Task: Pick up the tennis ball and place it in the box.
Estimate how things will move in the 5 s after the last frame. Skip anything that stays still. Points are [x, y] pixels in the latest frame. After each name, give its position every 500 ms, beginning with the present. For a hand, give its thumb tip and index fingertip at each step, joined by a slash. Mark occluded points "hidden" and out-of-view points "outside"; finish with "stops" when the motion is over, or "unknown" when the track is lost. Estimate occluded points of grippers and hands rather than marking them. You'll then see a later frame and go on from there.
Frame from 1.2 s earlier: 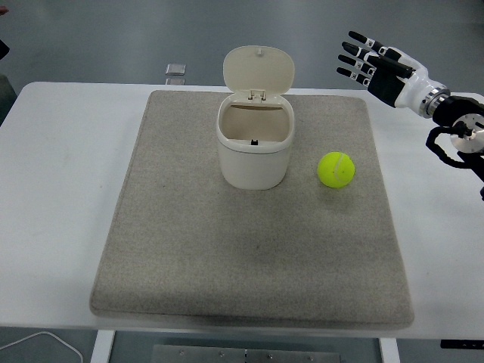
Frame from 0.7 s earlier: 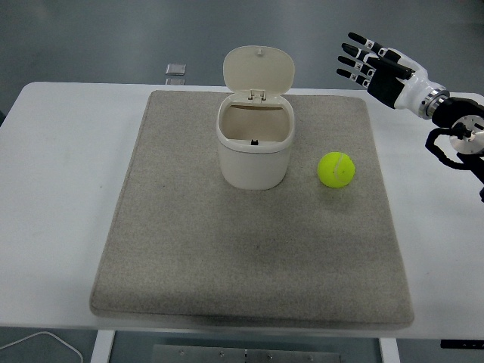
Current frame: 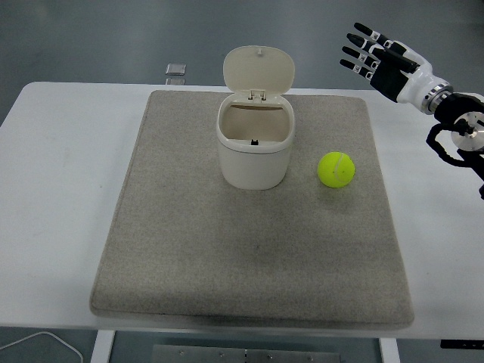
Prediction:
yellow tennis ball: [336, 169] [336, 169] [336, 169] [336, 169] [336, 169] [336, 169] [336, 169] [337, 170] [338, 170] [340, 166] [341, 143]
black and white robot hand: [374, 51]/[355, 25] [370, 56]/[351, 29] [362, 65]/[343, 34] [354, 89]/[333, 52] [341, 116]/[331, 73] [340, 155]/[316, 111] [343, 181]/[311, 139] [345, 189]/[313, 153] [345, 188]/[318, 159] [344, 184]/[319, 157] [345, 163]/[319, 132]

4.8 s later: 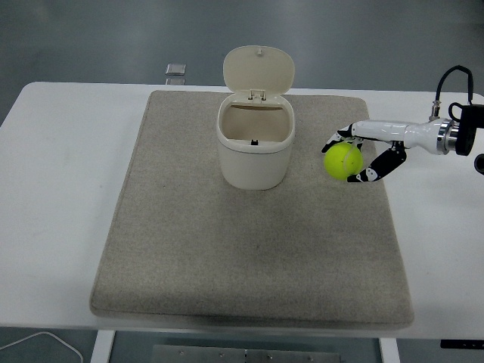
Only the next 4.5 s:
yellow tennis ball: [343, 160] [337, 120] [296, 115] [271, 109] [269, 109] [269, 119] [269, 142] stops
black and white robot hand: [348, 179]/[322, 151] [341, 141]/[316, 107] [303, 138]/[271, 101] [275, 131]/[246, 95] [274, 130]/[245, 93] [281, 133]/[249, 92] [299, 140]/[263, 95] [332, 102]/[310, 62] [352, 69]/[347, 38] [387, 56]/[367, 28]

